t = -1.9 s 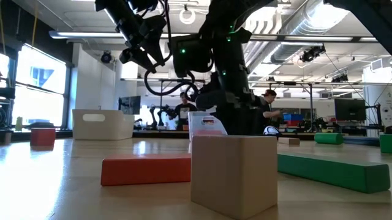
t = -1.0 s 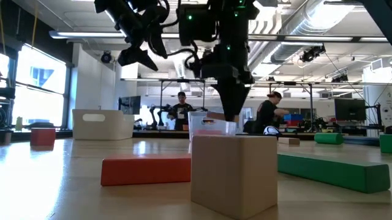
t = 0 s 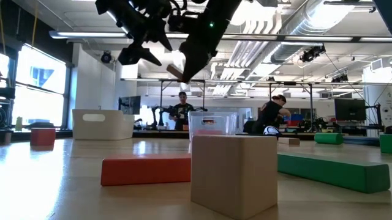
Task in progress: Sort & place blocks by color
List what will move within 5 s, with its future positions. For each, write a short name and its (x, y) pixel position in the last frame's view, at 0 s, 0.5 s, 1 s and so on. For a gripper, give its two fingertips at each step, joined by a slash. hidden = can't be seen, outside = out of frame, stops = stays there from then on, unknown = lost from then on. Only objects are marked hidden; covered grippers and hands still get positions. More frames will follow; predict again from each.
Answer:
flat wooden plank: (178, 75) (173, 59) (171, 50) (172, 53) (172, 55) (154, 67) (125, 85) (101, 101) (99, 117) hidden hidden
robot's left gripper: (162, 64)/(171, 51) (166, 62)/(175, 49) (170, 59)/(177, 47) (173, 56)/(174, 53) (173, 56)/(174, 54) (155, 73)/(156, 72) (115, 86)/(116, 86) (99, 100)/(101, 100) (100, 103)/(105, 104) (104, 104)/(110, 105) (114, 98)/(121, 98)
robot's right gripper: (184, 81)/(186, 78) (175, 57)/(178, 56) (175, 58)/(178, 57) (175, 59)/(179, 58) (175, 60)/(180, 59) (179, 65)/(186, 62) (181, 67)/(188, 64) (179, 69)/(189, 70) (201, 81)/(210, 81) (224, 87)/(232, 86) (255, 85)/(260, 80)

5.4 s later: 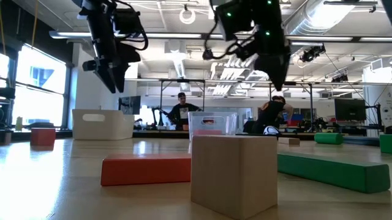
green cylinder: (328, 138) (328, 138) (328, 138) (328, 138) (328, 138) (328, 138) (330, 137) (319, 112) (336, 79) (375, 57) hidden
robot's left gripper: (115, 93)/(121, 92) (123, 91)/(129, 90) (128, 89)/(134, 88) (133, 87)/(139, 86) (133, 87)/(139, 86) (134, 87)/(140, 85) (134, 87)/(139, 86) (134, 87)/(139, 86) (134, 87)/(139, 86) (135, 87)/(141, 85) (143, 83)/(149, 79)
robot's right gripper: (280, 90)/(283, 83) (303, 106)/(310, 101) (303, 113)/(312, 109) (309, 123)/(319, 119) (320, 134)/(329, 129) (325, 141)/(332, 136) (328, 139)/(331, 137) (310, 115)/(314, 115) (320, 77)/(326, 78) outside outside

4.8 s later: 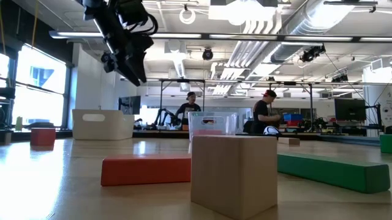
long red block: (153, 169) (153, 169) (153, 169) (153, 169) (153, 169) (153, 169) (153, 169) (153, 169) (167, 170) (159, 166) (168, 163)
robot's left gripper: (140, 85)/(145, 82) (145, 77)/(152, 70) (130, 52)/(136, 39) outside (134, 28)/outside (145, 100)/(144, 75) (149, 133)/(146, 116) (148, 137)/(141, 128) (158, 172)/(153, 171) (170, 171)/(169, 180) (171, 177)/(171, 183)

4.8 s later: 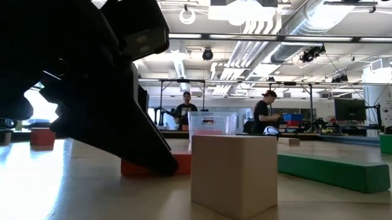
long red block: (165, 164) (173, 161) (196, 105) (199, 93) (199, 89) (195, 97) (196, 107) (200, 100) (203, 94) (209, 116) (213, 133)
robot's left gripper: (173, 170)/(174, 180) (172, 178)/(171, 182) (199, 110)/(202, 108) (207, 82)/(210, 80) (200, 84)/(204, 82) (195, 101)/(199, 99) (197, 108)/(201, 104) (202, 101)/(206, 97) (204, 97)/(208, 92) (205, 96)/(210, 89) (201, 87)/(206, 79)
robot's right gripper: outside outside (354, 59)/(373, 66) (296, 72)/(315, 77) (258, 73)/(277, 80) (241, 81)/(255, 86) (232, 81)/(243, 88) (234, 83)/(245, 89) (235, 83)/(246, 89) (235, 83)/(246, 89) (264, 91)/(275, 96)

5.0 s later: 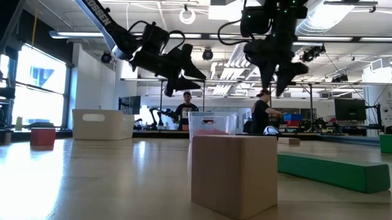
green cube: (388, 144) (388, 144) (388, 144) (388, 144) (388, 144) (388, 144) (388, 144) (382, 120) (379, 106) hidden hidden
robot's left gripper: (201, 87)/(206, 79) (197, 69)/(201, 60) (195, 67)/(198, 57) (196, 66)/(199, 56) (194, 69)/(199, 60) (194, 69)/(199, 60) (194, 69)/(199, 60) (194, 69)/(199, 60) (200, 64)/(203, 55) (208, 53)/(209, 43) (211, 44)/(214, 30)
robot's right gripper: (264, 91)/(275, 96) (303, 91)/(312, 92) (358, 93)/(363, 87) outside (391, 107)/outside (390, 127)/outside outside outside (382, 85)/(389, 87) outside outside

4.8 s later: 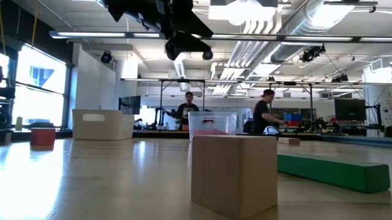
robot's left gripper: (210, 49)/(212, 36) (212, 31)/(212, 13) (196, 24)/outside (170, 59)/(175, 47) (167, 58)/(175, 51) (160, 71)/(167, 66) stops
robot's right gripper: outside outside outside outside outside (316, 77)/(336, 78) (274, 90)/(288, 92) (274, 112)/(287, 111) (280, 135)/(293, 133) (285, 147)/(298, 144) (288, 148)/(294, 147)

